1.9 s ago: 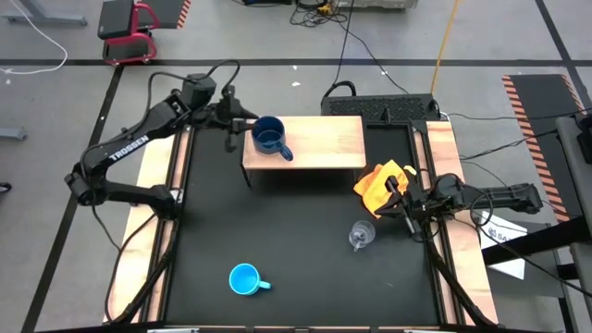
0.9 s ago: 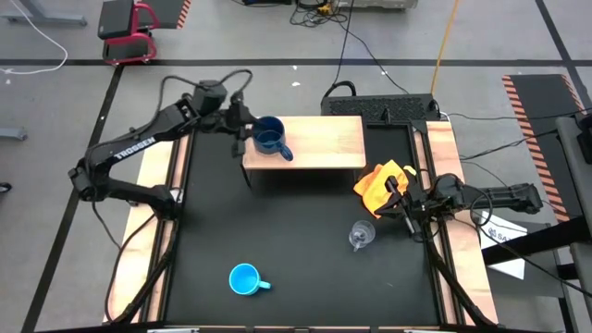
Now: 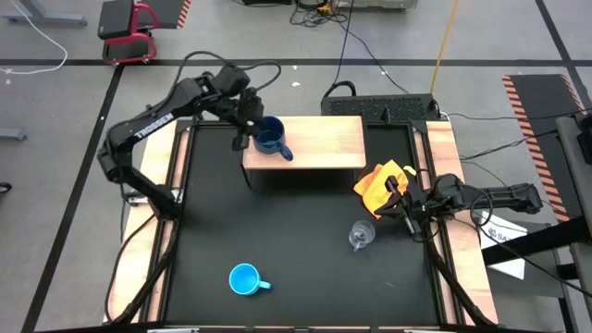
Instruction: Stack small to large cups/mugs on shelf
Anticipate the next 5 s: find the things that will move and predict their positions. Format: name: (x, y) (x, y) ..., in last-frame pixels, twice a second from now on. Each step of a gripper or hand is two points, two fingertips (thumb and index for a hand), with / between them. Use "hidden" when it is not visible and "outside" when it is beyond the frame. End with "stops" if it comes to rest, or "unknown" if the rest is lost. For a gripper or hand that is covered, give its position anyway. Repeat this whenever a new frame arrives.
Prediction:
left gripper: (261, 136)/(265, 129) (261, 142)/(268, 135) (260, 143)/(268, 138) (259, 144)/(267, 140) (258, 145)/(266, 141) (258, 145)/(265, 142) (259, 145)/(265, 142) (260, 143)/(265, 140) (261, 141)/(265, 137) (258, 135)/(262, 130) (255, 139)/(259, 134)
human hand: outside outside outside outside outside outside outside outside (258, 331)/(263, 329) (220, 331)/(223, 326) (207, 331)/(211, 327)

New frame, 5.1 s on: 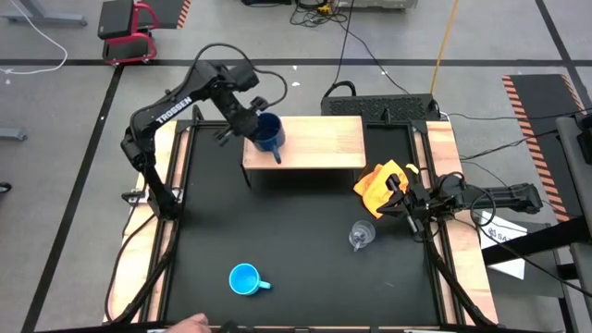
human hand: (206, 331)/(210, 327) (206, 331)/(212, 328) (218, 331)/(223, 325) (222, 331)/(228, 324) (224, 331)/(230, 323) (227, 331)/(233, 323) (230, 331)/(236, 322) (233, 329)/(239, 321) (234, 329)/(240, 321) (231, 329)/(238, 320) (228, 328)/(236, 320)

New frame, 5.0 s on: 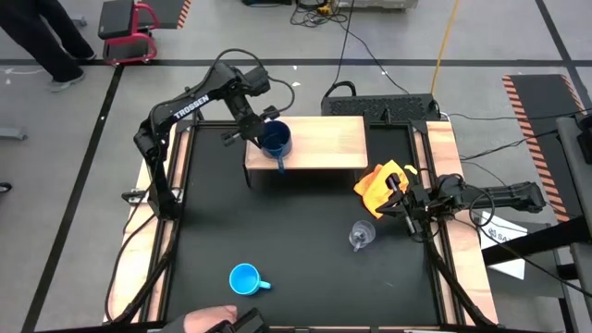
left gripper: (260, 148)/(265, 142) (263, 148)/(269, 142) (266, 148)/(272, 142) (266, 143)/(273, 138) (265, 135)/(272, 130) (262, 135)/(267, 129) (260, 135)/(263, 128) (258, 137)/(261, 130) (257, 139)/(260, 131) (256, 143)/(259, 134) (255, 144)/(259, 136)
right gripper: (376, 211)/(376, 209) (376, 211)/(376, 209) (376, 211)/(376, 209) (376, 211)/(376, 209) (376, 211)/(376, 209) (377, 210)/(378, 208) (378, 209)/(379, 207) (372, 193)/(373, 191) (366, 172)/(366, 169) (342, 164)/(343, 154) (328, 156)/(329, 144)

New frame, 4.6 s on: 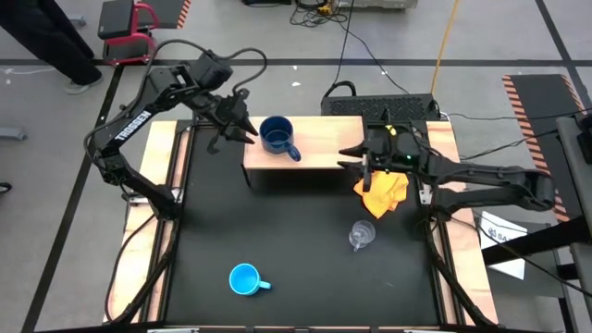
right gripper: (337, 163)/(338, 152) (326, 154)/(326, 142) (315, 145)/(315, 132) (309, 147)/(309, 134) (303, 151)/(304, 139) (301, 155)/(302, 143) (300, 158)/(301, 146) (298, 162)/(299, 150) (293, 167)/(293, 156) (290, 170)/(289, 159) (289, 171)/(287, 160)

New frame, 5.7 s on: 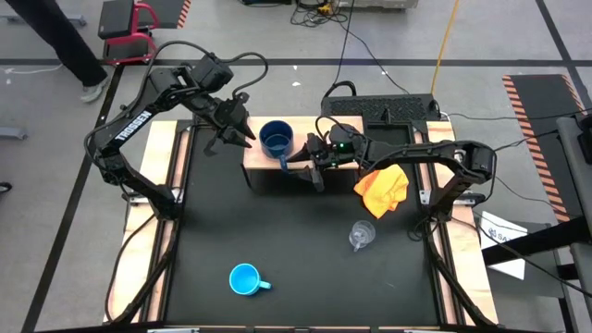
left gripper: (253, 147)/(256, 140) (253, 147)/(256, 140) (253, 148)/(256, 140) (253, 148)/(256, 141) (253, 150)/(257, 142) (253, 152)/(258, 144) (250, 149)/(253, 141) (241, 151)/(246, 143) (228, 156)/(232, 147) (220, 162)/(222, 152) (207, 172)/(208, 162)
right gripper: (287, 172)/(285, 161) (285, 173)/(283, 162) (284, 179)/(283, 166) (285, 179)/(283, 167) (288, 178)/(286, 166) (290, 177)/(289, 164) (314, 177)/(310, 163) (333, 179)/(330, 164) (357, 185)/(353, 168) (365, 190)/(360, 174) (371, 193)/(366, 178)

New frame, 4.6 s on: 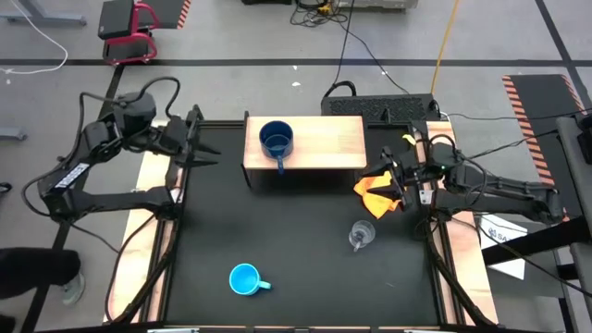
left gripper: (218, 163)/(221, 153) (208, 173)/(209, 163) (212, 183)/(214, 174) (217, 194)/(219, 185) (227, 197)/(229, 189) (231, 207)/(234, 198) (232, 210)/(235, 202) (231, 214)/(234, 205) (230, 217)/(233, 209) stops
right gripper: (366, 191)/(361, 175) (371, 194)/(367, 178) (374, 200)/(369, 184) (377, 205)/(371, 190) (375, 202)/(370, 187) (371, 199)/(368, 184) (370, 200)/(368, 185) (370, 201)/(367, 186) (370, 201)/(367, 186) (368, 203)/(366, 188) (365, 203)/(364, 192)

